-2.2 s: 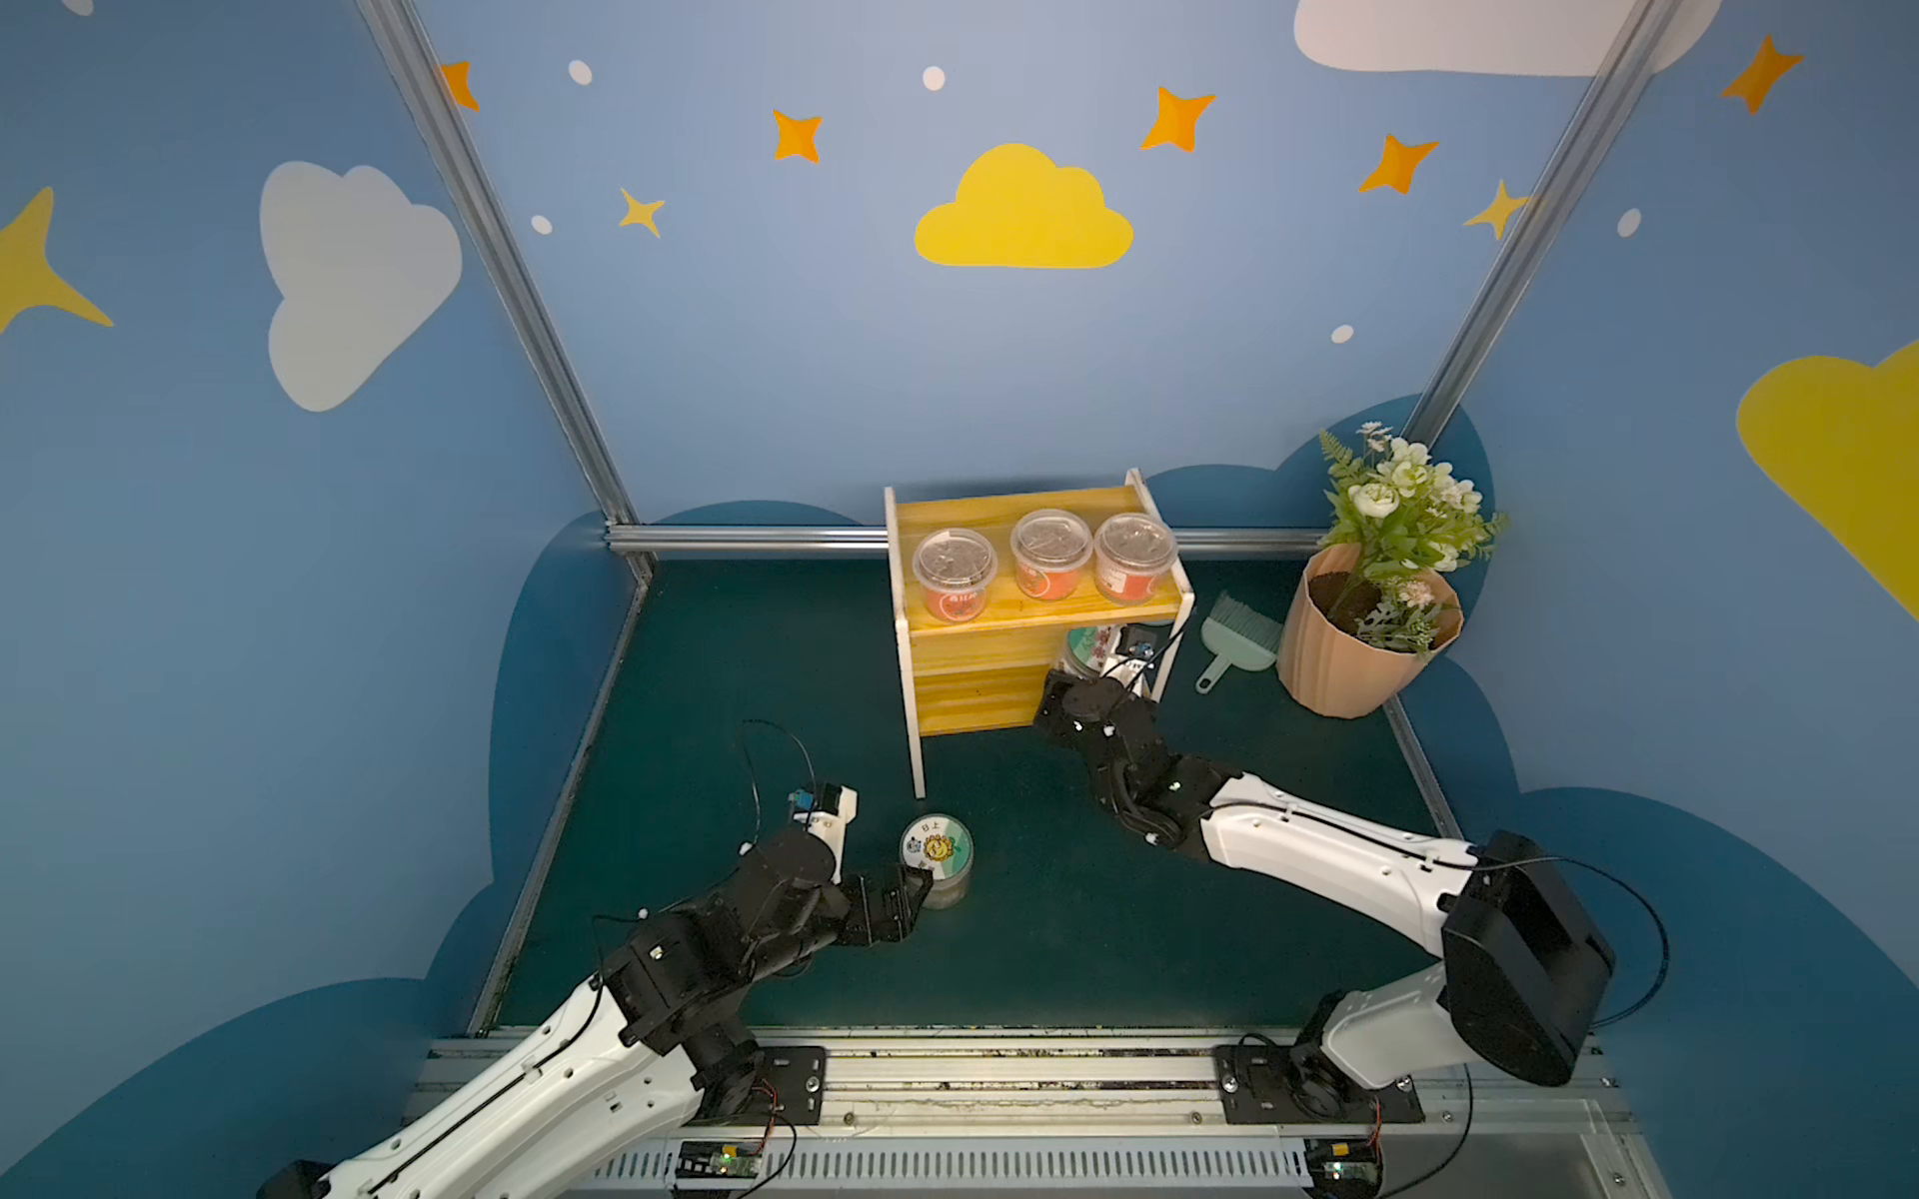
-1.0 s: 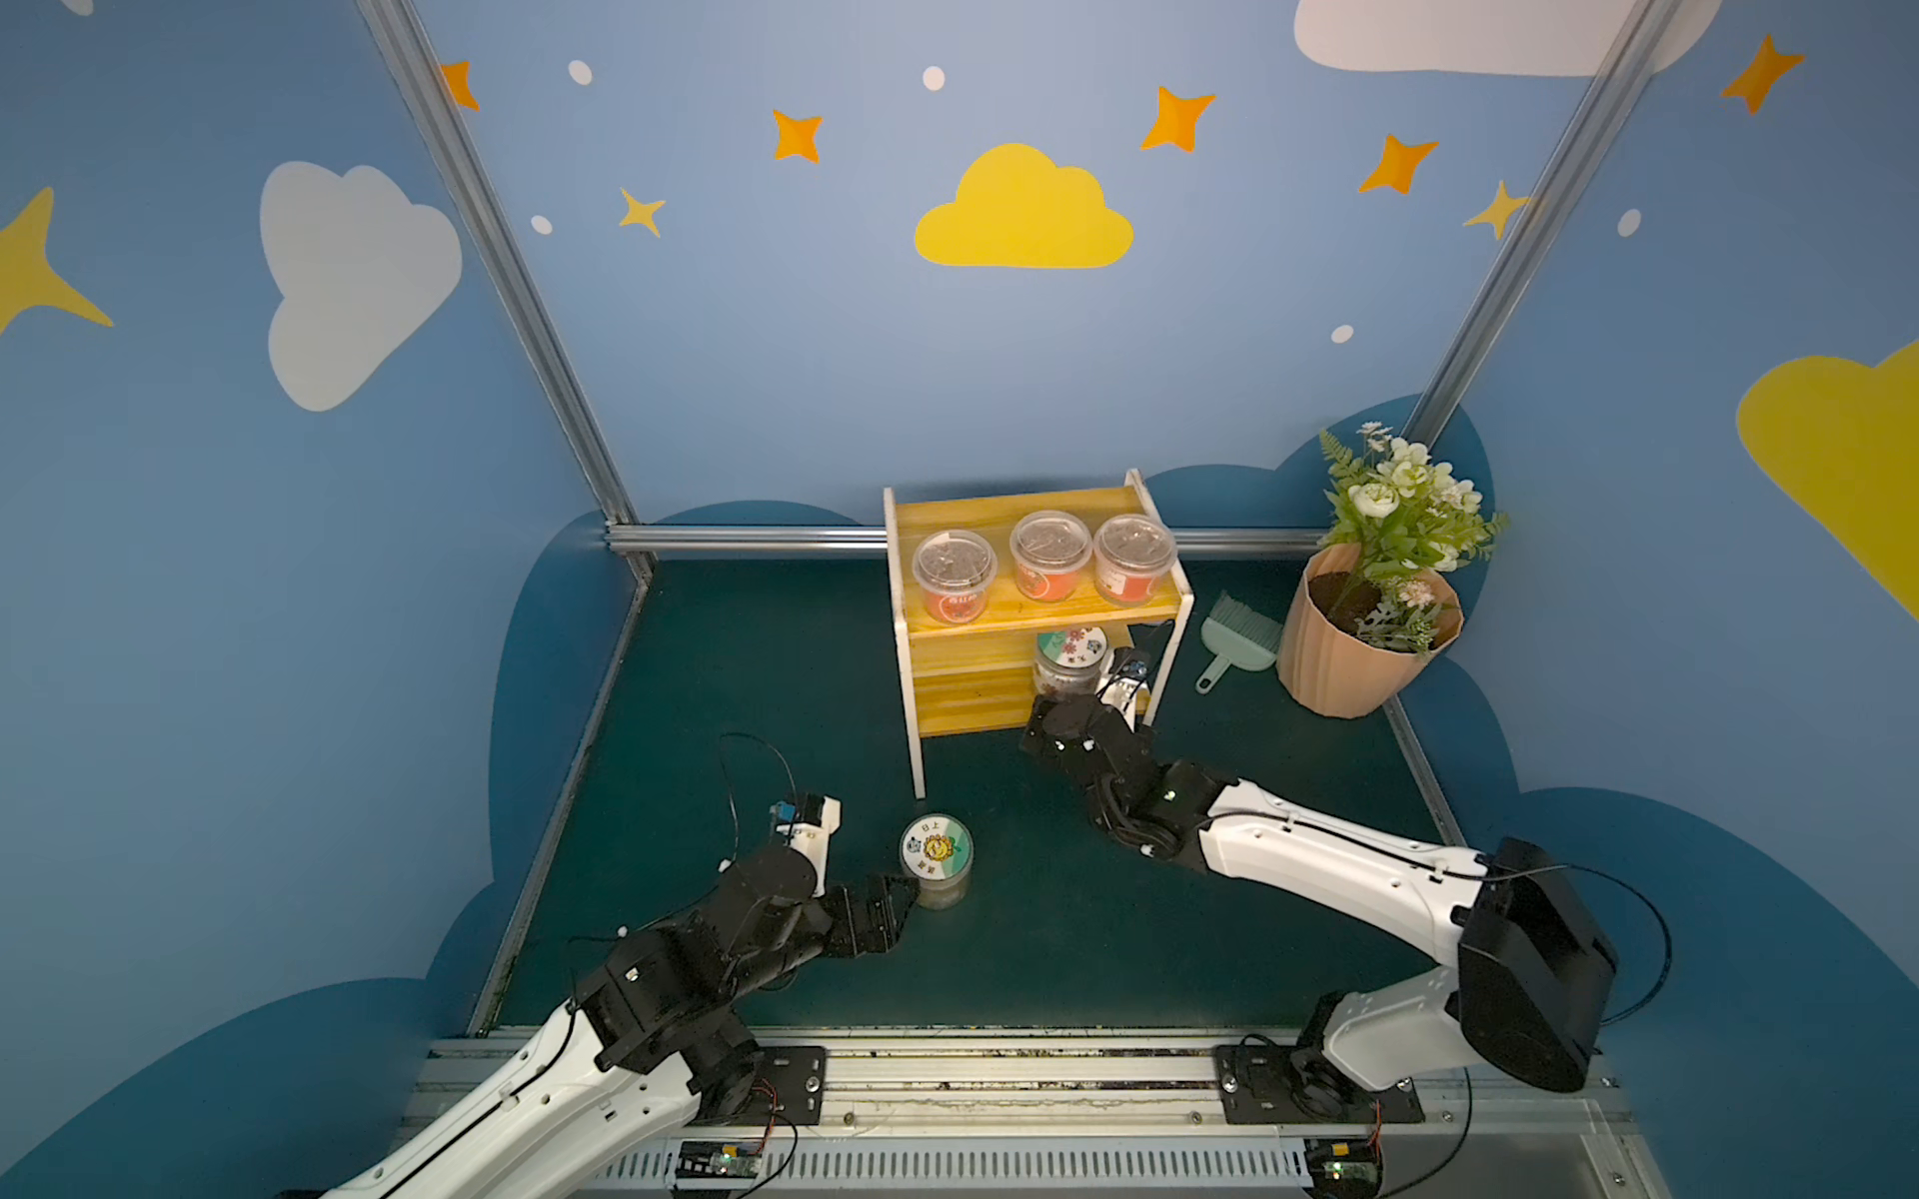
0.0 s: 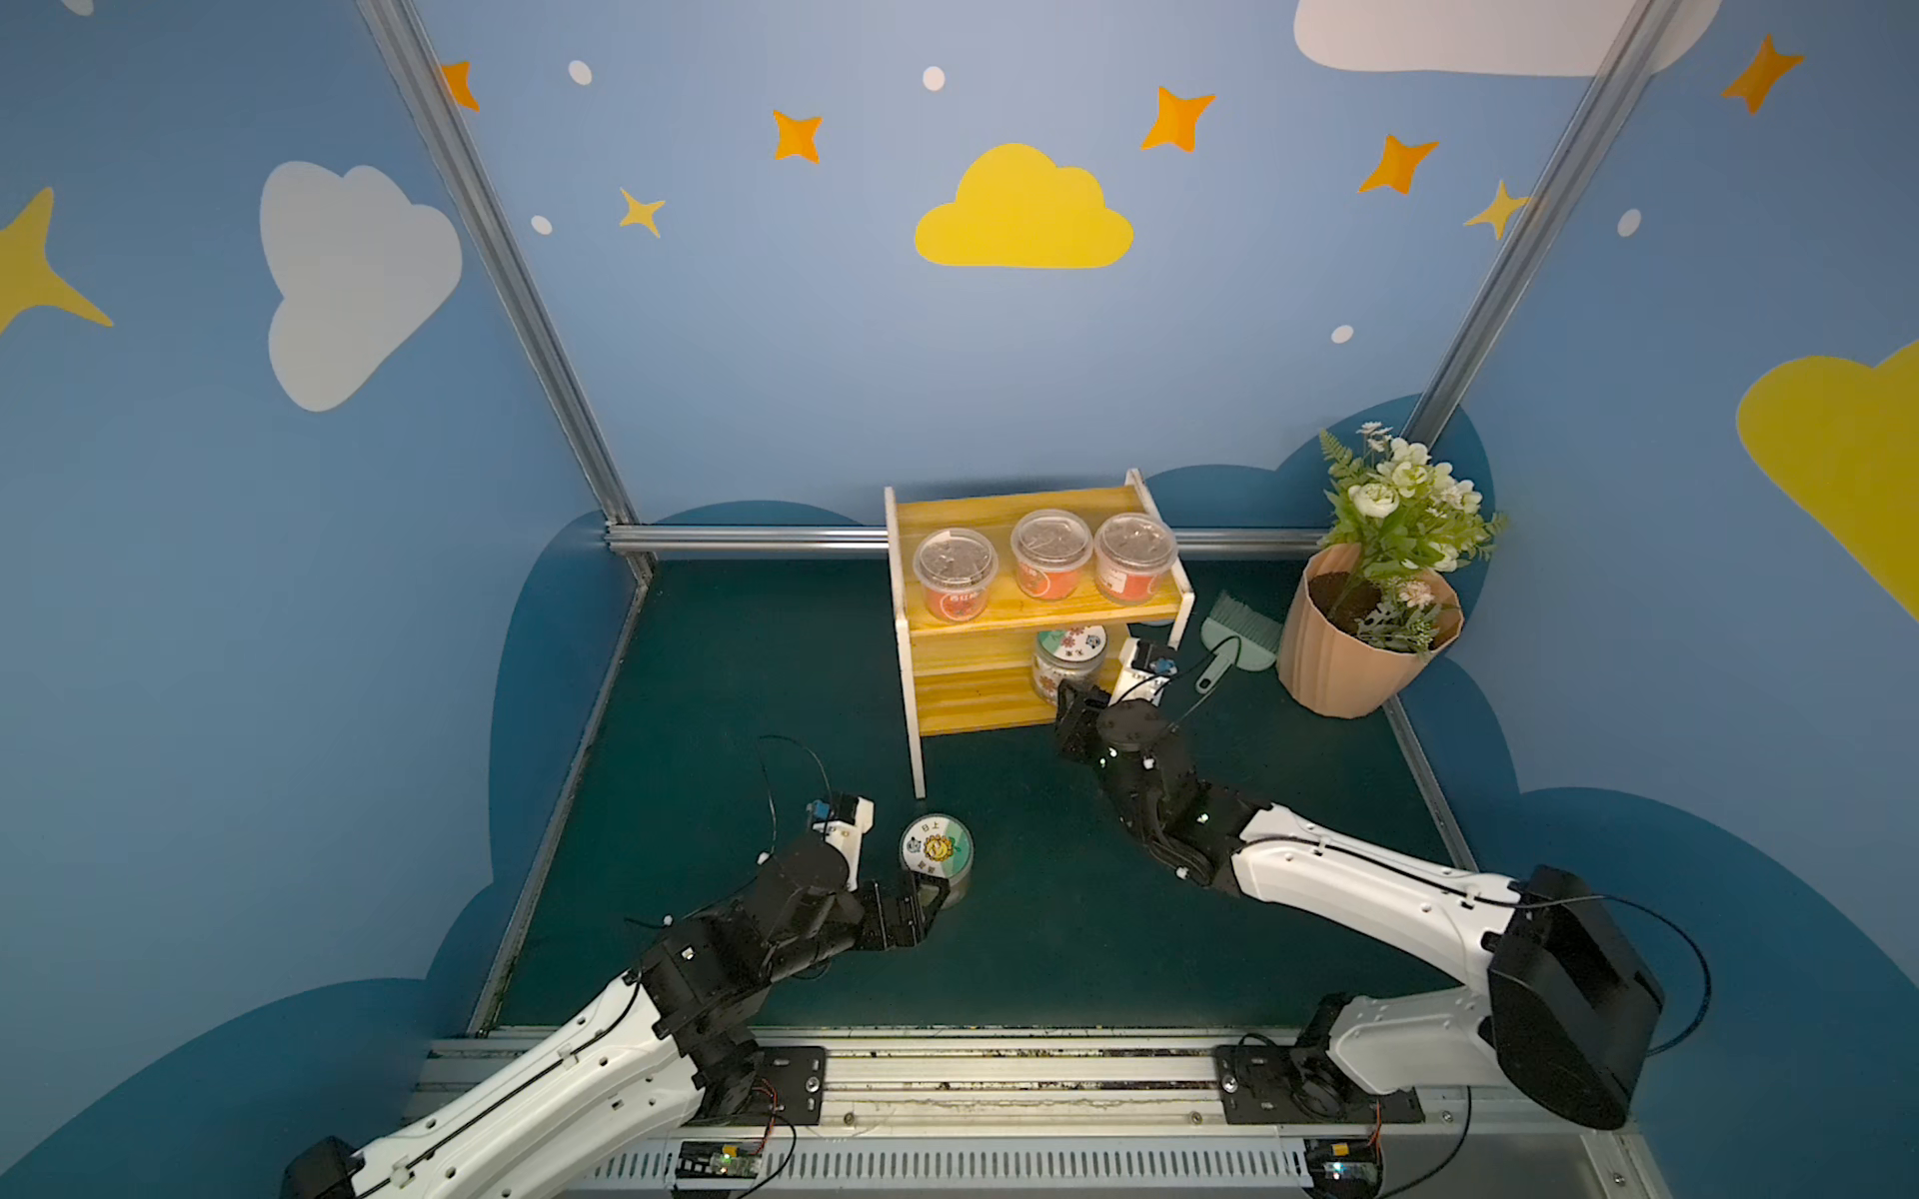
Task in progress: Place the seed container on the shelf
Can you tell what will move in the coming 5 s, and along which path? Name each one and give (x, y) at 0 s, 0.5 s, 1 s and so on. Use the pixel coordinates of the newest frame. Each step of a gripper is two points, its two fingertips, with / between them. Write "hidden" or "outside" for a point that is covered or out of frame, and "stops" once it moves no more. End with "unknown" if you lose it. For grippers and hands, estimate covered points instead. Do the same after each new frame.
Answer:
clear seed jar with sunflower lid: (936, 860) (942, 858) (949, 855) (967, 847) (971, 845) (966, 841) (960, 835) (964, 831) (970, 830) (985, 819) (986, 763)
left gripper: (950, 884)/(915, 866) (965, 880)/(934, 861) (980, 876)/(953, 855) (974, 854)/(949, 840) (916, 851)/(897, 836) (895, 853)/(878, 838) (891, 854)/(875, 839) (891, 861)/(875, 846) (898, 844)/(883, 829) (909, 826)/(891, 813) (921, 800)/(901, 790)
right gripper: (1061, 683)/(1116, 692) (1057, 773)/(1094, 789) (1053, 863)/(1072, 886) (1016, 920)/(1039, 922) (957, 927)/(1000, 914) (941, 896)/(996, 879) (932, 868)/(994, 850) (930, 856)/(997, 840) (937, 854)/(1003, 839) (950, 843)/(1018, 830) (950, 789)/(1019, 779)

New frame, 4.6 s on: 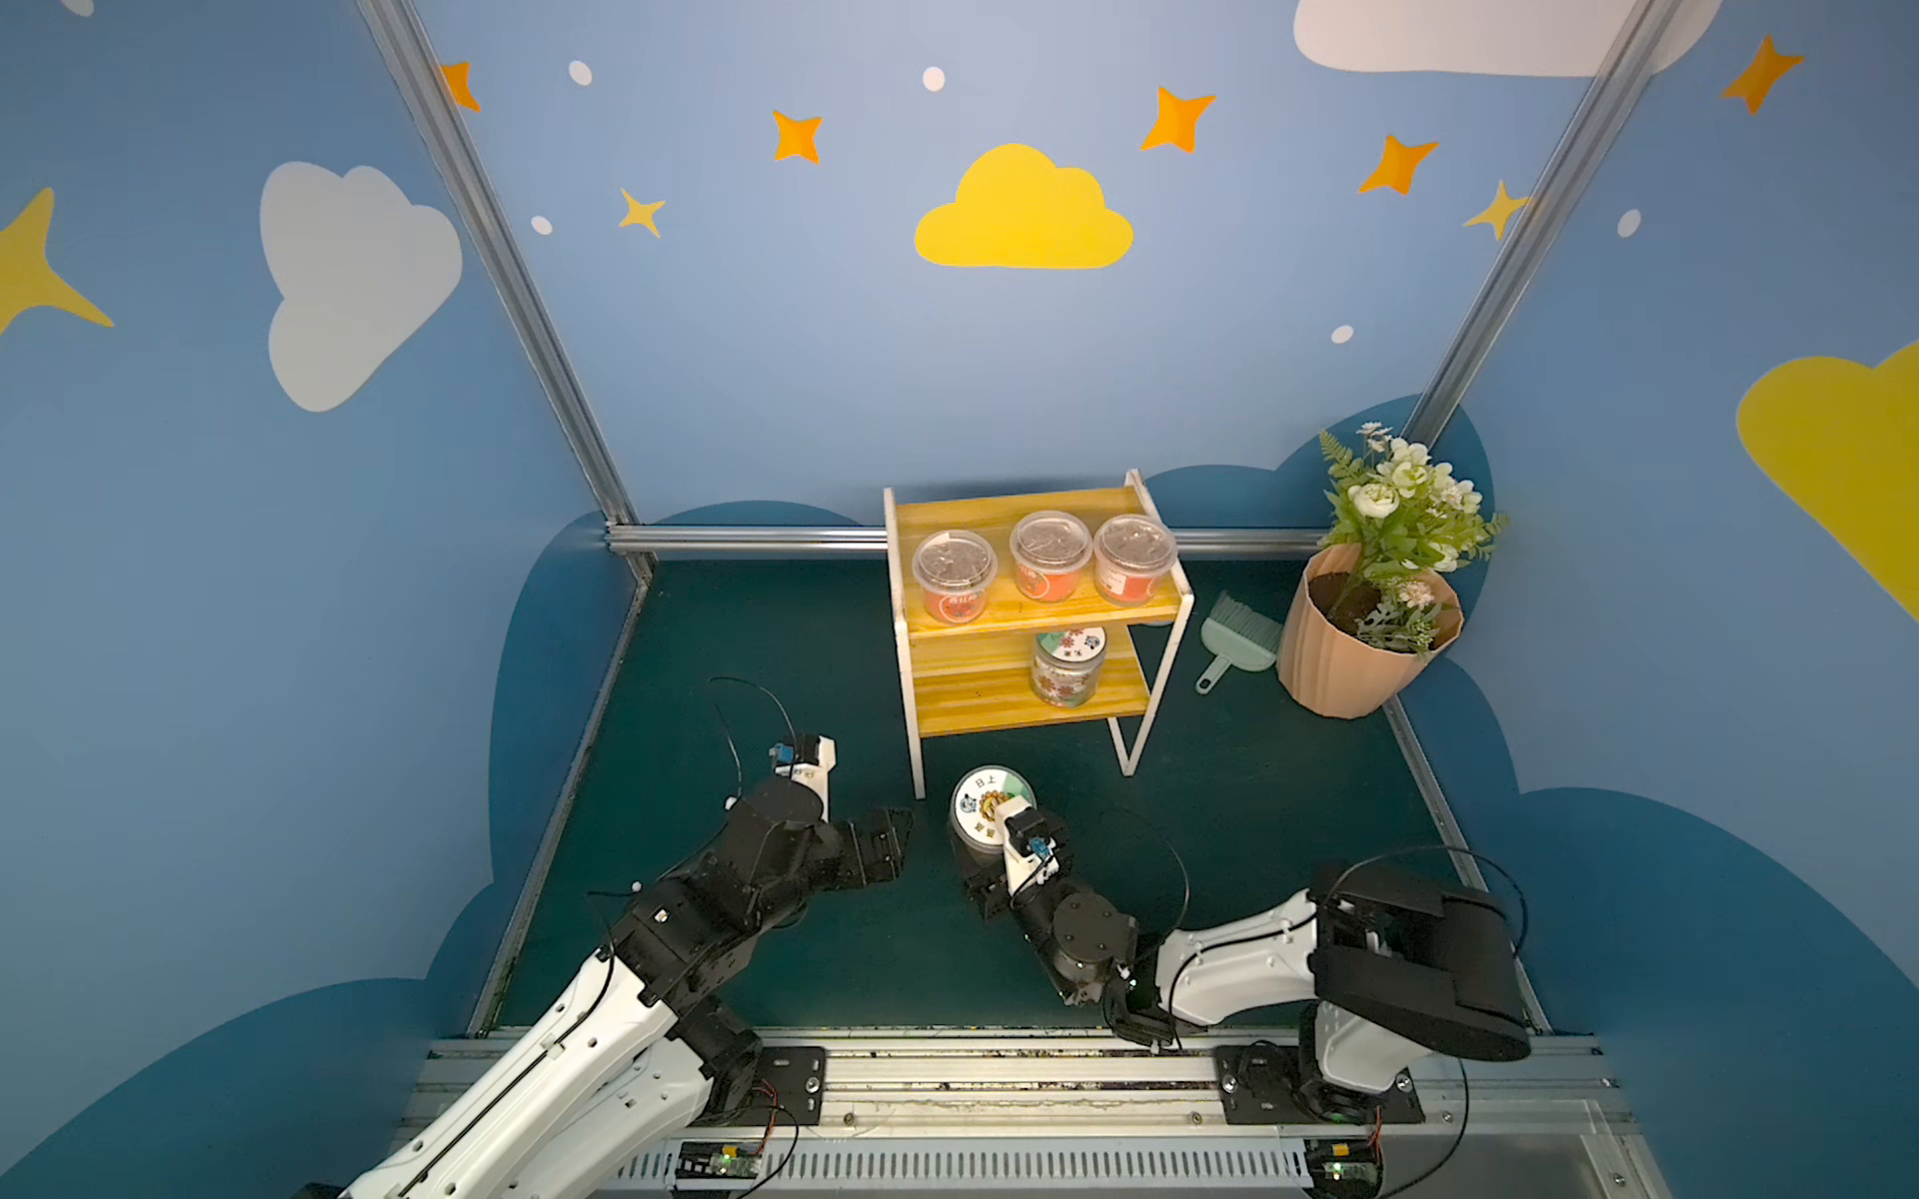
clear seed jar with sunflower lid: (989, 815) (984, 744) (982, 703) (973, 678) stops
left gripper: (912, 821)/(893, 809) (925, 792)/(904, 783) (915, 788)/(897, 778) (907, 790)/(889, 781) (906, 791)/(888, 782) (904, 791)/(886, 782) (899, 795)/(881, 786) (899, 799)/(881, 788) (903, 800)/(884, 788) (899, 798)/(881, 786) (869, 777)/(852, 768)
right gripper: (954, 839)/(1022, 827) (948, 771)/(1017, 761) (945, 725)/(1014, 719) (937, 699)/(1006, 693) (930, 681)/(999, 676) (925, 674)/(994, 671) (924, 692)/(993, 687) (934, 696)/(1000, 692) (947, 691)/(1011, 688) (957, 710)/(1021, 705) (1067, 750)/(1117, 753)

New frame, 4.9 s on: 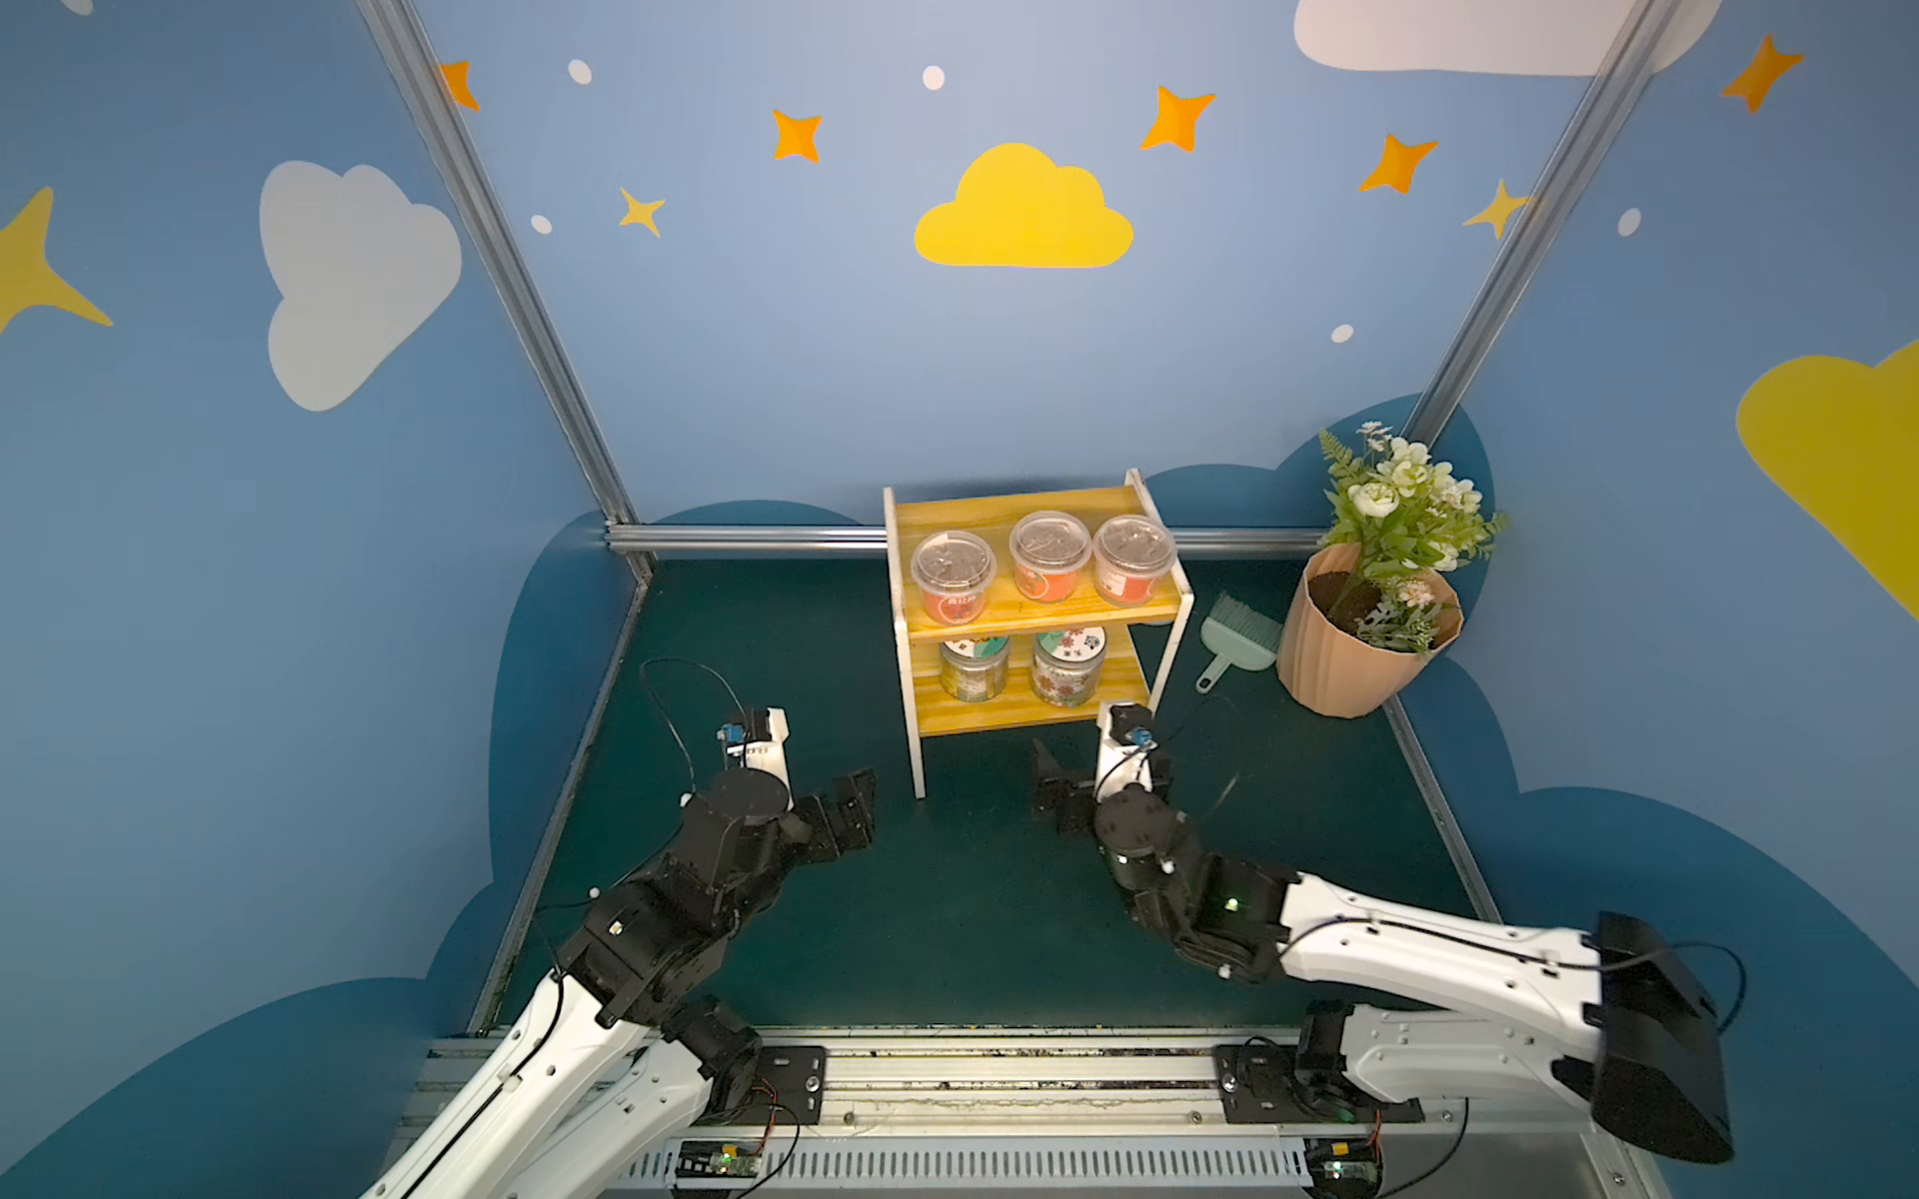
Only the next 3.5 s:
left gripper: (875, 779)/(858, 770) (831, 761)/(813, 752) (808, 747)/(790, 738) (810, 747)/(793, 737) stops
right gripper: (1037, 746)/(1088, 749) (1259, 776)/(1304, 779) (1254, 768)/(1293, 768) (1250, 762)/(1288, 762) (1232, 749)/(1268, 749) (1220, 751)/(1256, 751) (1220, 741)/(1256, 741) (1220, 735)/(1256, 735)

